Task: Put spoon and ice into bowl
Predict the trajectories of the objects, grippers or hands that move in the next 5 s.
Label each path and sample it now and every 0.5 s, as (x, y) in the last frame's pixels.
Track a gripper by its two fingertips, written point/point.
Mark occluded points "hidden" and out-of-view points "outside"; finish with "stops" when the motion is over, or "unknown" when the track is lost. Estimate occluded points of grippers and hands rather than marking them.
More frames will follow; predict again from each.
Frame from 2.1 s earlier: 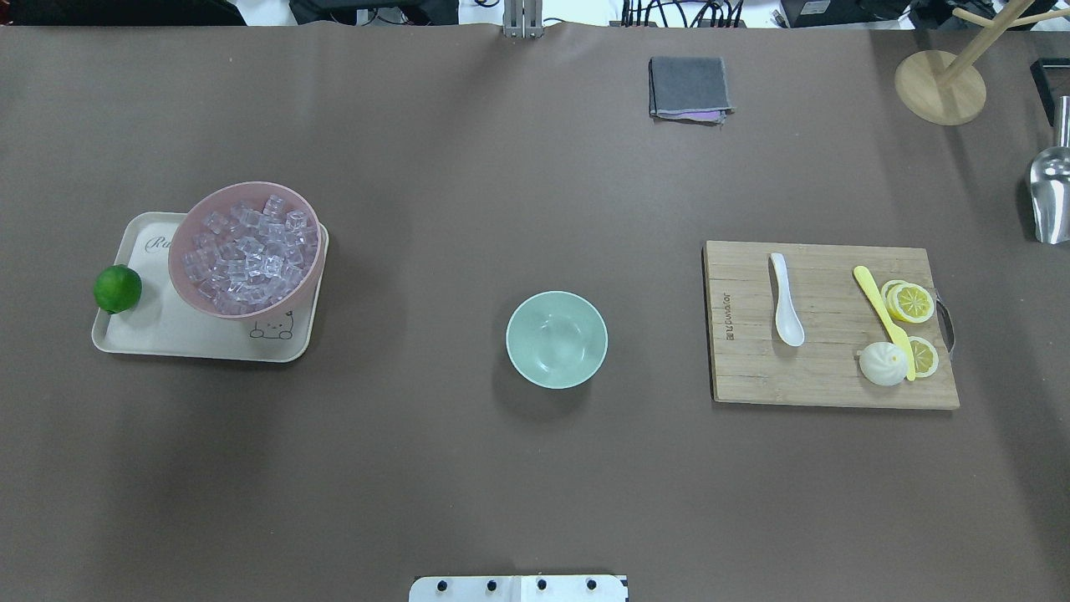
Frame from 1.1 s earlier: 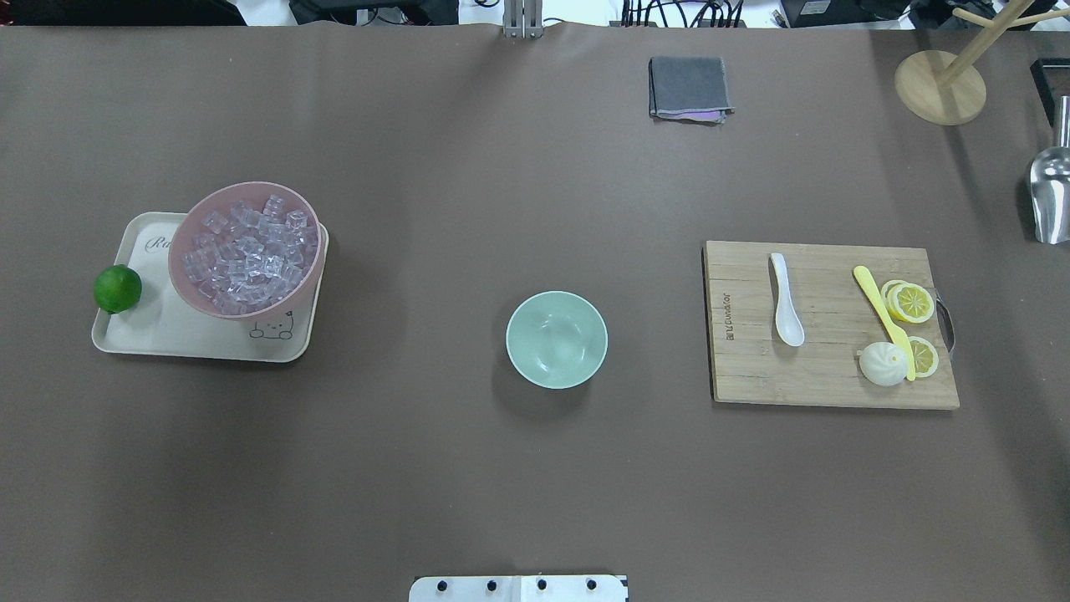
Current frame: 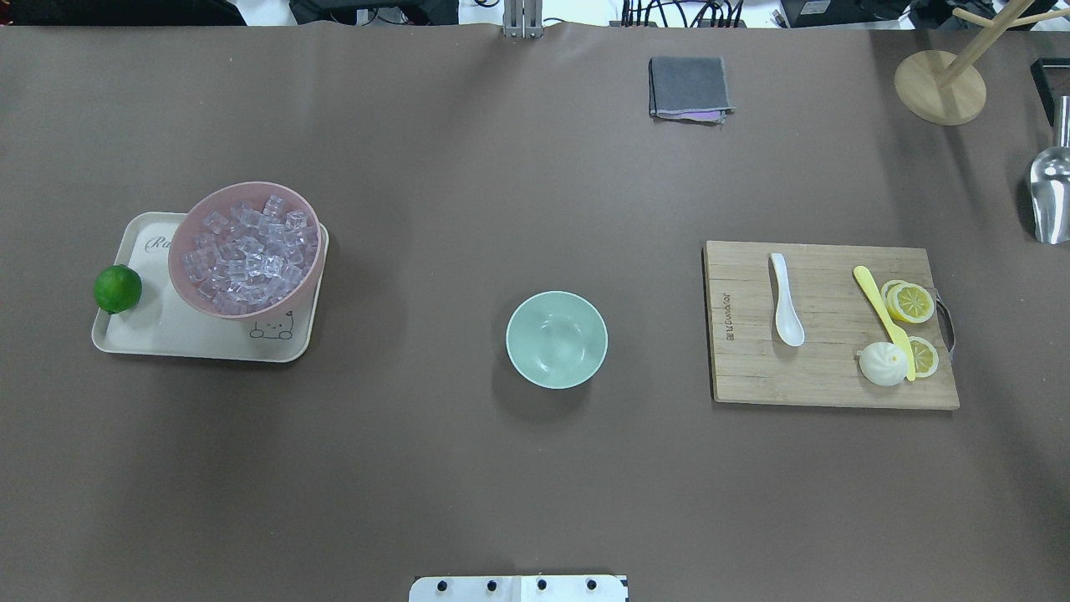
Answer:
clear ice cube: (288, 236) (288, 236) (288, 236) (288, 236) (288, 236) (288, 236) hidden (288, 236) (288, 236) (291, 229) (314, 215)
robot's left gripper: outside outside outside (81, 167)/(137, 171) (201, 204)/(258, 210) (239, 217)/(292, 225) (249, 225)/(296, 233) (255, 229)/(296, 236) (272, 229)/(297, 233) (275, 228)/(290, 231) (297, 212)/(312, 214)
robot's right gripper: outside outside outside outside (1032, 225)/outside stops

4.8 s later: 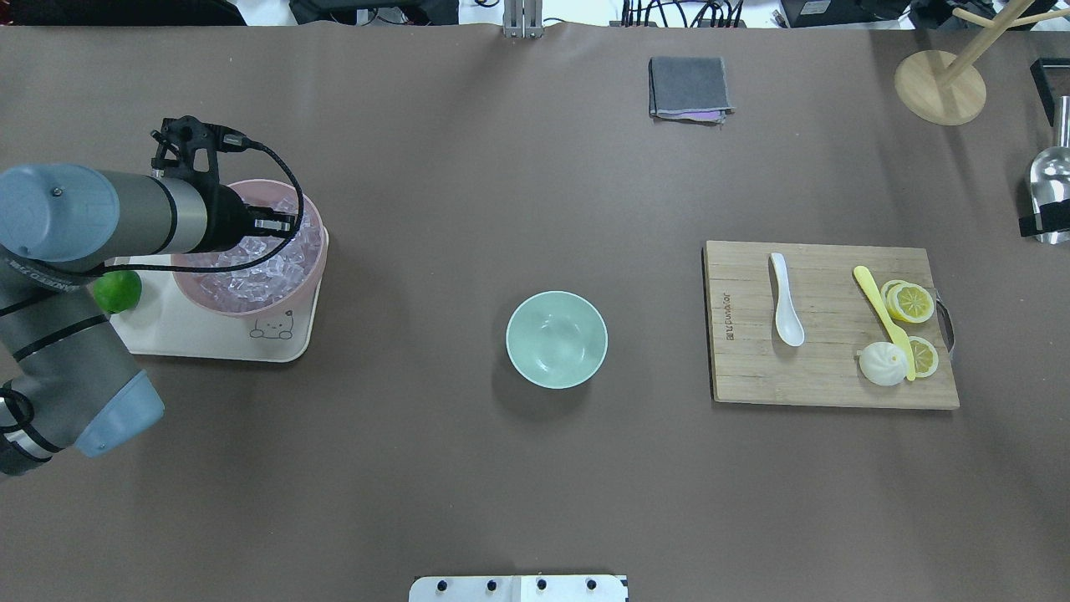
clear ice cube: (294, 222) (370, 215) (495, 278) (541, 313) (551, 334) (549, 340) (547, 346) stops
robot's left gripper: (285, 219)/(300, 221) (362, 211)/(377, 210) (481, 271)/(496, 270) (523, 303)/(538, 302) (532, 322)/(547, 320) (540, 321)/(568, 318) (523, 288)/(570, 284) (375, 210)/(422, 208) (105, 138)/(151, 151) outside outside
robot's right gripper: (1025, 227)/outside (1025, 227)/outside (1025, 226)/outside (1025, 225)/outside (1025, 225)/outside (1024, 225)/outside (1022, 226)/outside (1001, 225)/(1068, 221) (895, 228)/(963, 227) (794, 245)/(859, 243) (763, 261)/(822, 259)

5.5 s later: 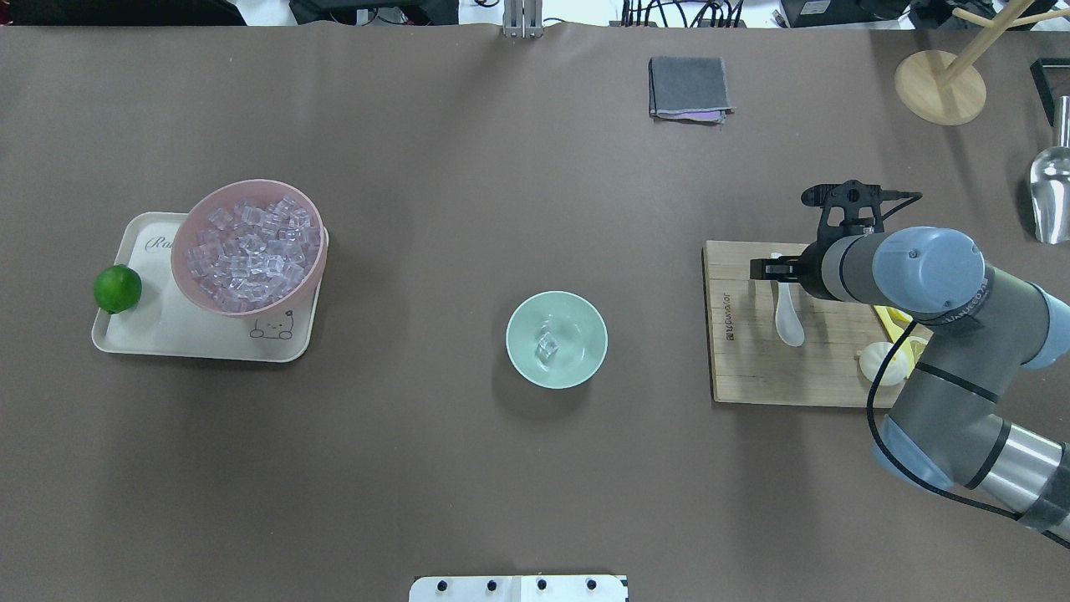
white ceramic spoon: (786, 304) (785, 304) (778, 304) (731, 295) (646, 305) hidden hidden hidden hidden hidden (573, 333)
robot's right gripper: (758, 269)/(808, 268) (766, 275)/(787, 275) (764, 274)/(775, 274) (729, 263)/(741, 266) (658, 270)/(669, 276) (605, 295)/(615, 303) (593, 295)/(603, 303) (582, 287)/(601, 302) (570, 257)/(626, 292) (615, 210)/(681, 237) (691, 174)/(765, 185)

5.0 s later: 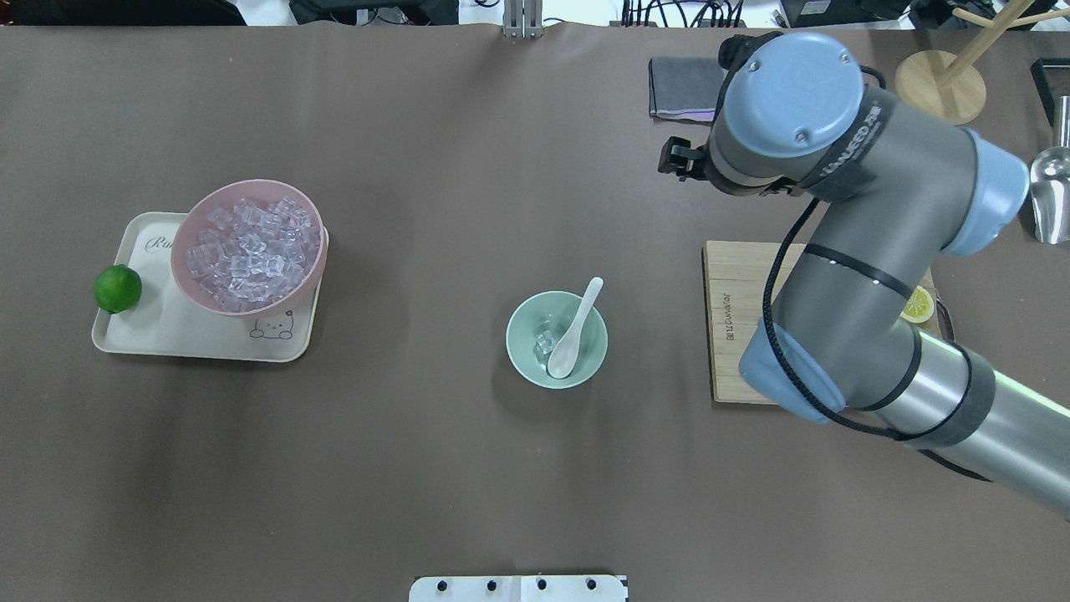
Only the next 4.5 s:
robot's right gripper: (687, 174)/(761, 187) (840, 166)/(918, 157) (1016, 203)/outside outside outside outside outside outside outside outside

